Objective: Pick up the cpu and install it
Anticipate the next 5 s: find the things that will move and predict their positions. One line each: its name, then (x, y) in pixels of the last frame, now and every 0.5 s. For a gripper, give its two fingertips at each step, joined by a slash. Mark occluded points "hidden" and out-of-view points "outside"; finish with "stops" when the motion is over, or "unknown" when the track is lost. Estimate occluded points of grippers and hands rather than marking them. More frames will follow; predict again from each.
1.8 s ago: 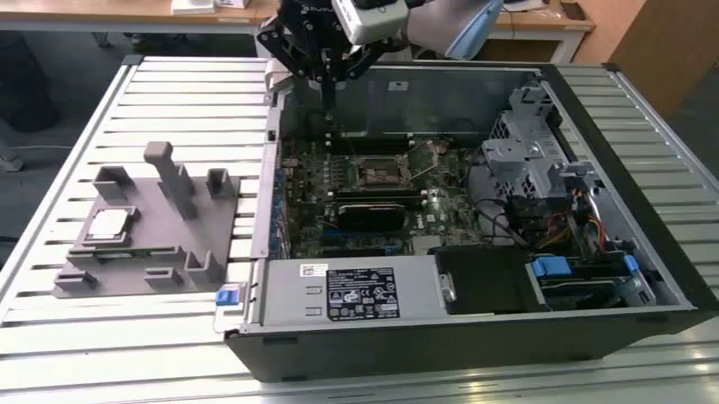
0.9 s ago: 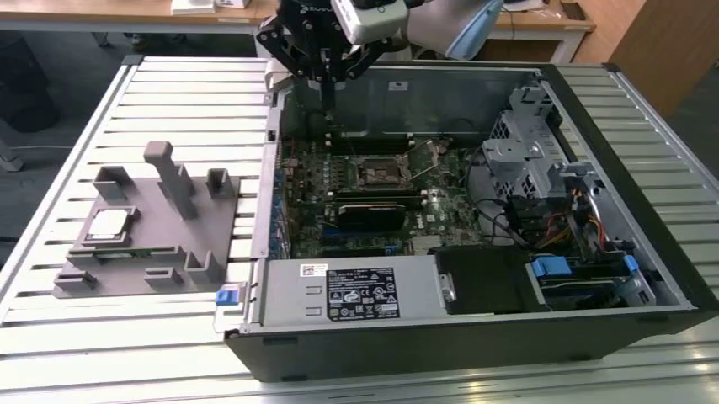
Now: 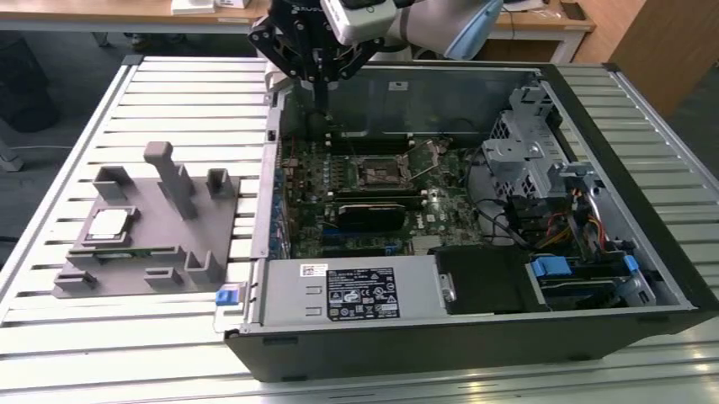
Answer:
gripper: (322, 110)/(322, 110) (318, 111)/(318, 111) (314, 111)/(313, 111) (309, 111)/(309, 111) (304, 111)/(304, 111) (301, 112)/(300, 112) (297, 112)/(296, 112) (293, 112)/(292, 112) (289, 113)/(288, 113) (283, 113)/(283, 113) (276, 114)/(276, 114)

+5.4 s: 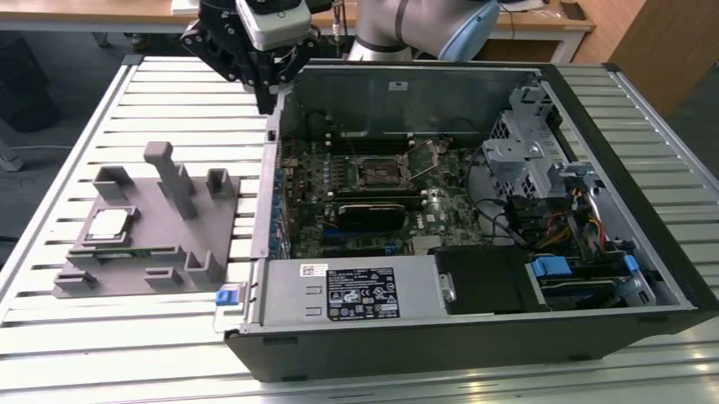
gripper: (269, 114)/(269, 114) (263, 115)/(263, 115) (256, 115)/(256, 115) (250, 116)/(249, 116) (244, 116)/(244, 116) (239, 117)/(238, 117) (233, 117)/(233, 117) (226, 118)/(226, 118) (217, 119)/(217, 119) (207, 120)/(207, 120) (194, 121)/(194, 121)

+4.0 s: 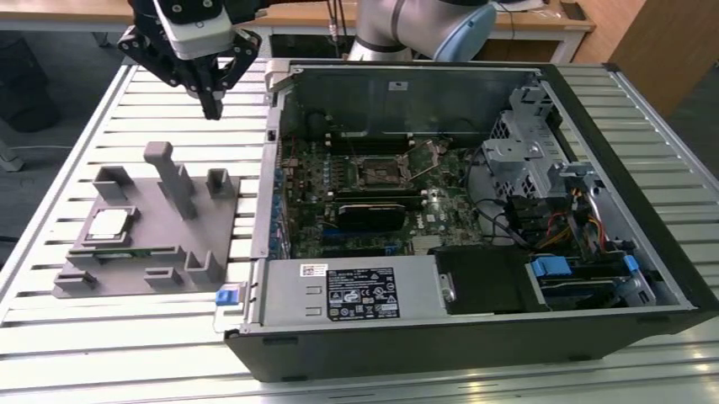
gripper: (217, 119)/(217, 119) (207, 120)/(207, 120) (194, 121)/(194, 121) (174, 122)/(174, 122) (154, 123)/(154, 123) (134, 124)/(134, 124) (115, 125)/(114, 125) (104, 125)/(104, 125) (96, 126)/(96, 126) (83, 126)/(83, 126) (70, 127)/(70, 127)

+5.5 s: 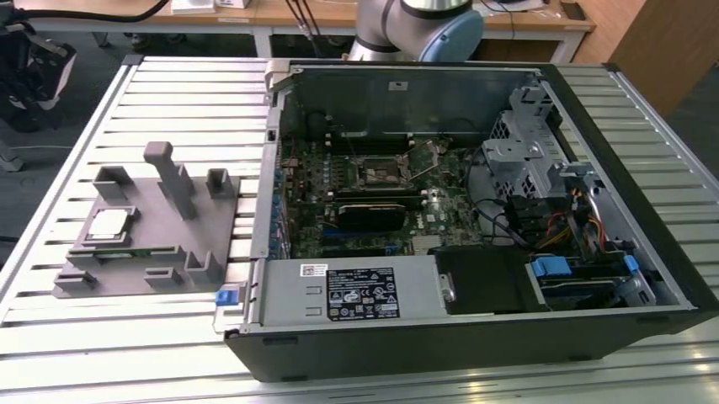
gripper: (60, 128)/(59, 128) (56, 129)/(56, 129) (57, 130)/(56, 130) (57, 130)/(57, 130) (58, 133)/(57, 133) (61, 137)/(60, 137) (68, 145)/(56, 145) (78, 153)/(45, 152) (88, 161)/(35, 158) (95, 165)/(33, 162) (99, 168)/(33, 165)

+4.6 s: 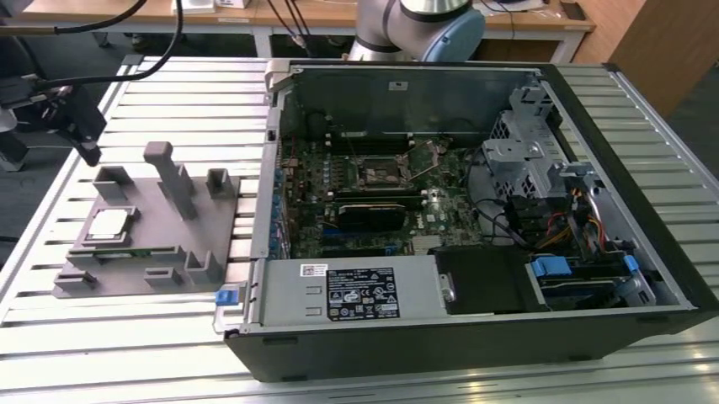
gripper: (97, 165)/(31, 162) (99, 169)/(34, 166) (102, 174)/(37, 173) (103, 180)/(45, 178) (107, 184)/(49, 183) (110, 189)/(54, 188) (112, 193)/(56, 192) (112, 196)/(57, 195) (113, 200)/(58, 200) (115, 205)/(61, 204) (118, 209)/(65, 208)

